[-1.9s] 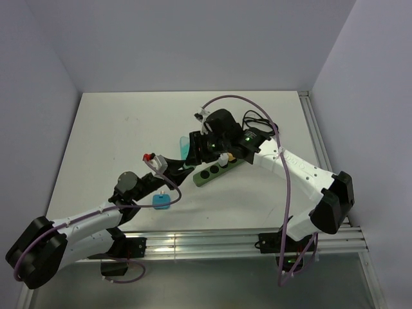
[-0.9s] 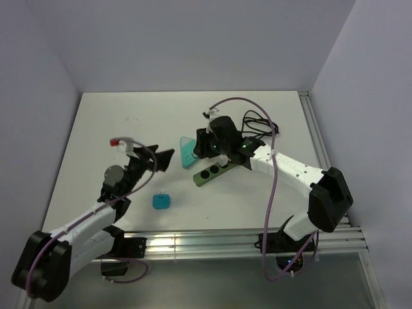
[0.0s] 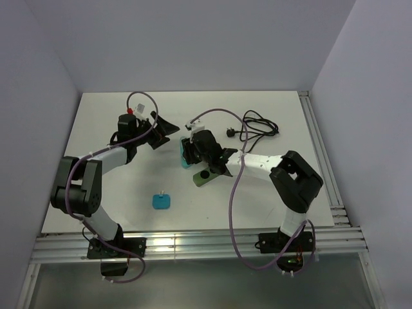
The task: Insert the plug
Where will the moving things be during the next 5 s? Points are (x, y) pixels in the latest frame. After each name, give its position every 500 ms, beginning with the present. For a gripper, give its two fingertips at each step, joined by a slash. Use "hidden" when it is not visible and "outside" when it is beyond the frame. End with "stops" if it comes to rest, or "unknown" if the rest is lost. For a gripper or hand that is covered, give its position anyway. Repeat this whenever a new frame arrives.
robot's left gripper: (169, 139)/(179, 129) (172, 146)/(181, 135) (175, 147)/(184, 136) (176, 150)/(186, 139) (179, 151)/(188, 139) (181, 153)/(189, 141) (184, 152)/(188, 145) (183, 156)/(186, 149) (181, 157)/(187, 146) stops

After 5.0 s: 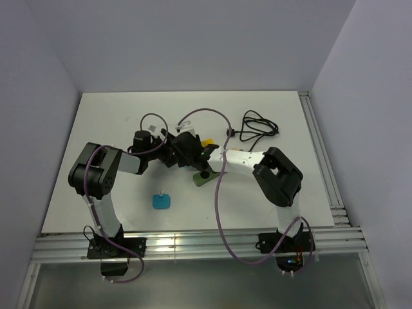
blue square plug: (162, 201) (162, 201) hidden hidden hidden hidden hidden (189, 187) (196, 187) stops
robot's left gripper: (182, 157)/(188, 144) (171, 148)/(178, 135) (146, 154)/(157, 140) (133, 163)/(147, 148) (132, 164)/(147, 150) (133, 164)/(147, 150) (139, 168)/(154, 156) (167, 179)/(180, 170) (179, 180)/(190, 171) (189, 183)/(198, 174) (196, 189)/(199, 186)
robot's right gripper: (181, 159)/(194, 154) (180, 163)/(199, 155) (171, 189)/(193, 183) (152, 203)/(175, 201) (149, 205)/(171, 204) (154, 204)/(172, 203) (170, 202)/(186, 198) (183, 197)/(198, 189) (193, 195)/(207, 185) stops

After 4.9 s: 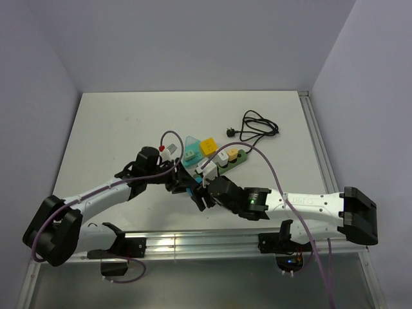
blue square plug: (195, 185) (196, 184) (193, 182) (192, 174) (193, 171) (193, 171) (197, 172) (220, 171) (239, 163) (245, 162) (240, 165)
small light green plug: (189, 155) (189, 155) (189, 155) (189, 155) (189, 155) (189, 155) (189, 155) (189, 155) (190, 155) (183, 153) (156, 144)
teal triangular socket: (193, 152) (193, 152) (193, 152) (193, 152) (193, 152) (193, 152) (193, 152) (193, 152) (194, 152) (188, 150) (160, 142)
robot's left gripper: (194, 189)/(199, 185) (200, 188)/(201, 187) (193, 181)/(194, 180) (192, 171)/(193, 171) (192, 169)/(192, 168) (193, 169)/(193, 169) (194, 179)/(195, 173) (186, 163)/(194, 158) (202, 150)/(216, 146) (200, 152)/(218, 148) (172, 139)/(188, 132)
robot's right gripper: (192, 196)/(205, 184) (192, 198)/(207, 184) (196, 187)/(212, 177) (204, 175)/(212, 176) (195, 171)/(200, 173) (195, 170)/(196, 171) (200, 171)/(201, 171) (222, 171)/(224, 171) (242, 163)/(246, 164) (246, 161)/(250, 163) (242, 164)/(245, 165)

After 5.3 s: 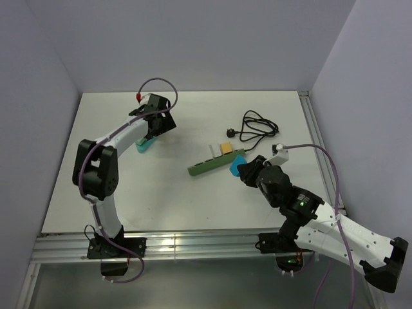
blue square plug: (238, 166) (236, 168) hidden hidden hidden hidden (256, 151) (255, 151) (255, 153) (247, 161) (237, 169)
green power strip: (217, 162) (217, 163) (224, 169) (231, 175) (236, 180) (236, 181) (236, 182) (236, 182) (236, 182) (228, 179) (218, 176)
white adapter: (216, 151) (216, 151) (220, 159) (225, 166) (228, 172) (228, 173) (228, 174) (228, 174) (229, 174) hidden hidden
small orange adapter: (226, 148) (226, 148) (227, 153) (229, 158) (230, 162) (231, 163) (231, 164) (231, 164) (232, 164) hidden hidden
coiled black power cord: (257, 127) (257, 127) (254, 126) (251, 126) (249, 125) (249, 125) (249, 125) (249, 125) (250, 125) (242, 124) (233, 122)
robot's left gripper: (153, 136)/(170, 128) (171, 137)/(190, 132) (180, 157)/(198, 154) (191, 176)/(208, 175) (210, 198)/(230, 200) (194, 172)/(213, 170) (207, 176)/(225, 173) (213, 175)/(229, 172) (221, 173)/(230, 171) (198, 167)/(209, 165) (186, 167)/(199, 164)
robot's right gripper: (239, 165)/(242, 166) (236, 167)/(239, 168) (249, 163)/(253, 165) (251, 159)/(254, 161) (250, 153)/(254, 155) (255, 151)/(259, 153) (254, 149)/(257, 151) (253, 149)/(257, 151) (254, 152)/(258, 153) (251, 156)/(254, 157) (238, 164)/(241, 165)

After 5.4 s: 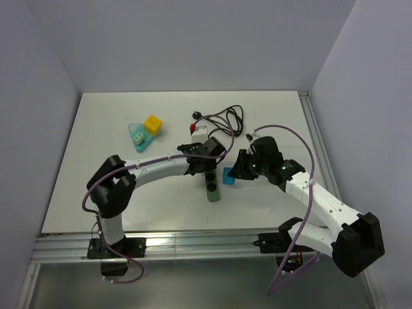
blue square plug: (229, 176) (227, 179) (226, 182) (223, 186) (220, 188) stops
robot's left gripper: (196, 164)/(209, 162) (197, 164)/(210, 163) (198, 165)/(211, 163) (198, 165)/(211, 163) (198, 165)/(211, 163) (198, 165)/(211, 163) (199, 168)/(219, 164) (188, 158)/(208, 154) (192, 154)/(210, 151) (197, 151)/(213, 150) (203, 150)/(214, 150)
robot's right gripper: (229, 174)/(232, 174) (224, 179)/(227, 179) (226, 180)/(229, 180) (225, 186)/(228, 188) (221, 186)/(224, 187) stops

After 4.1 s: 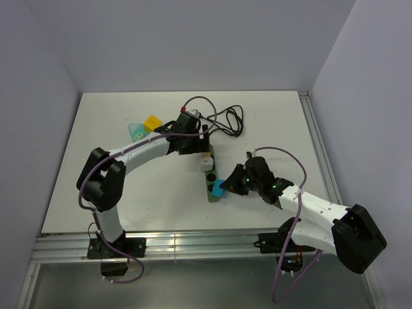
blue square plug: (219, 188) (219, 188) (219, 187) (219, 187) (223, 186) (218, 184) (214, 183) (212, 185) (209, 187) stops
robot's left gripper: (193, 152)/(211, 150) (197, 151)/(213, 150) (202, 151)/(215, 150) (203, 151)/(215, 150) (202, 151)/(212, 150) (203, 151)/(211, 150) (203, 155)/(211, 154) stops
robot's right gripper: (221, 186)/(224, 187) (221, 186)/(224, 187) (221, 186)/(224, 187) (221, 186)/(224, 187) (224, 183)/(227, 184) (221, 174)/(224, 174) (213, 180)/(217, 180) (213, 182)/(218, 181) (208, 182)/(212, 182) stops

